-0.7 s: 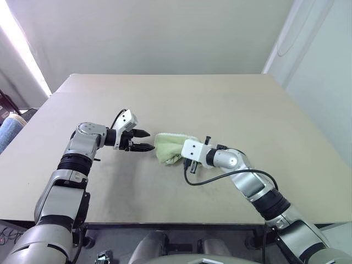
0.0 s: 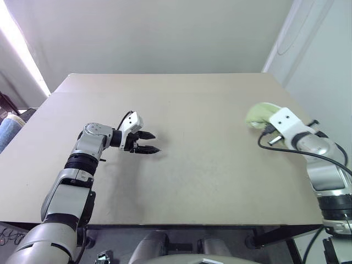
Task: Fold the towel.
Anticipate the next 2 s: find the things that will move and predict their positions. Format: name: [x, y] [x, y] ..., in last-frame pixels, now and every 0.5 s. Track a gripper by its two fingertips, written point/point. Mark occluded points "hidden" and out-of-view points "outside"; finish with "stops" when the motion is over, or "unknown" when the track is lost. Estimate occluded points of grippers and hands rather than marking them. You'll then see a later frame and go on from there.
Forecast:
light green towel: [265, 117] [269, 131] [273, 145] [277, 147] [270, 144]
right gripper: [261, 123]/[264, 119] [264, 135]/[268, 130] [268, 147]/[276, 138] [262, 126]/[282, 126] [260, 140]/[277, 135]

